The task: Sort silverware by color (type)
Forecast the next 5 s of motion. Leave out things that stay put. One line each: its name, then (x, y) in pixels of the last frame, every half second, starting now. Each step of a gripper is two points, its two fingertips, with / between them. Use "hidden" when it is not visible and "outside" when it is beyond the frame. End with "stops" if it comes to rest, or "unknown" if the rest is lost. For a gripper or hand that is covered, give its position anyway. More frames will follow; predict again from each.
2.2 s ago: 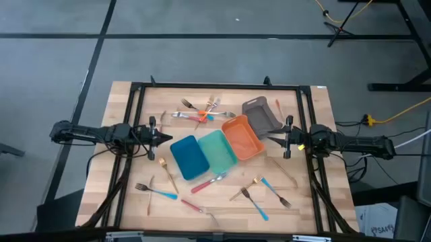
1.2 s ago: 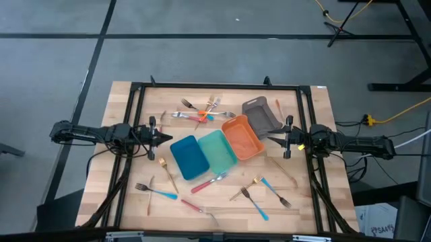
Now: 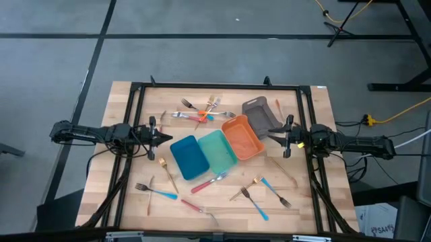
robot's right gripper: (267, 135)/(268, 131) (271, 125)/(272, 121) (284, 106)/(286, 103) (299, 86)/(303, 85) (306, 76)/(311, 74) (311, 65)/(317, 64) (294, 72)/(299, 70) (287, 86)/(291, 85) (285, 99)/(288, 98) (283, 109)/(287, 108) (280, 110)/(283, 109)

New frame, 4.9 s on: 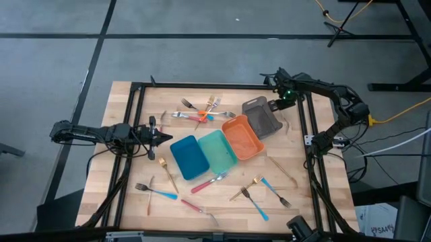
orange-handled silver fork: (283, 116) (283, 116) (283, 116) (283, 116) (285, 116) (285, 116) (283, 109) (279, 101) (271, 97) (261, 109) (259, 117)
robot's right gripper: (280, 110)/(283, 109) (280, 111)/(284, 109) (279, 110)/(283, 109) (279, 110)/(283, 108) (281, 110)/(282, 110) (282, 110)/(282, 110) (280, 103)/(280, 103) (279, 89)/(279, 89) (265, 90)/(265, 90) (254, 103)/(254, 103) (255, 112)/(255, 112)

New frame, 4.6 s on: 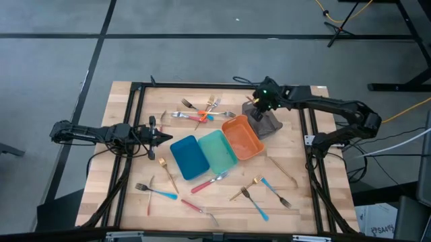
orange-handled silver fork: (259, 111) (259, 118) stops
robot's right gripper: (254, 105)/(254, 105) (256, 112)/(256, 112) (256, 113)/(256, 113) (256, 113)/(256, 113) (256, 113)/(256, 112) (255, 115)/(257, 111) (255, 115)/(257, 111) (255, 115)/(257, 111) (255, 115)/(257, 111) (255, 116)/(257, 112) (262, 142)/(265, 138)

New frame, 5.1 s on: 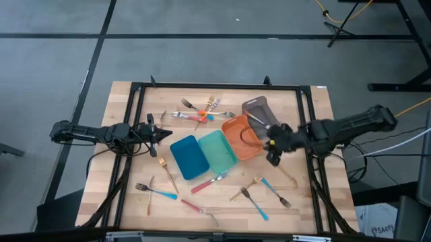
gold fork: (283, 171) (283, 171) (283, 171) (283, 171) (283, 171) (283, 171) (283, 171) (271, 162) (259, 154) (248, 146) (240, 136)
robot's right gripper: (264, 149)/(266, 145) (276, 168)/(279, 164) (285, 170)/(288, 166) (284, 171)/(287, 168) (283, 172)/(286, 168) (284, 171)/(285, 169) (284, 171)/(284, 170) (282, 175)/(282, 175) (264, 164)/(264, 164) (247, 144)/(247, 143) (242, 136)/(242, 136)

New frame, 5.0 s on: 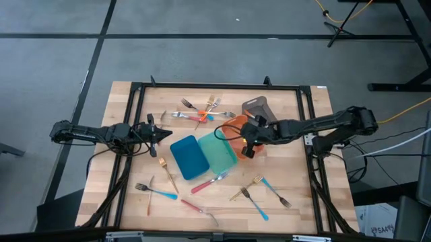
robot's left gripper: (173, 133)/(173, 133) (173, 133)/(173, 133) (173, 133)/(173, 133) (173, 133)/(173, 133) (173, 133)/(173, 133) (173, 133)/(173, 133) (171, 128)/(171, 128) (172, 117)/(172, 117) (166, 118)/(166, 118) (164, 120)/(165, 121) (161, 119)/(165, 120)
robot's right gripper: (242, 136)/(242, 136) (242, 138)/(242, 138) (242, 142)/(242, 142) (241, 143)/(241, 142) (241, 144)/(242, 141) (240, 143)/(242, 140) (249, 133)/(250, 129) (265, 124)/(267, 120) (272, 122)/(273, 117) (266, 131)/(267, 126) (266, 132)/(267, 128)

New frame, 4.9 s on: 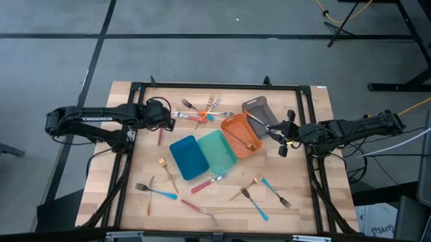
pink-handled silver fork: (161, 128) (161, 128) (161, 128) (160, 129) (162, 129) (178, 123) (195, 116) (206, 121) (213, 133) (215, 146) (217, 151)
robot's left gripper: (161, 118)/(165, 119) (156, 122)/(160, 123) (158, 123)/(162, 124) (159, 125)/(163, 127) (160, 126)/(162, 126) (161, 124)/(161, 124) (182, 107)/(182, 107) (213, 115)/(213, 115) (221, 136)/(221, 136) (223, 149)/(223, 149) (221, 153)/(221, 154)

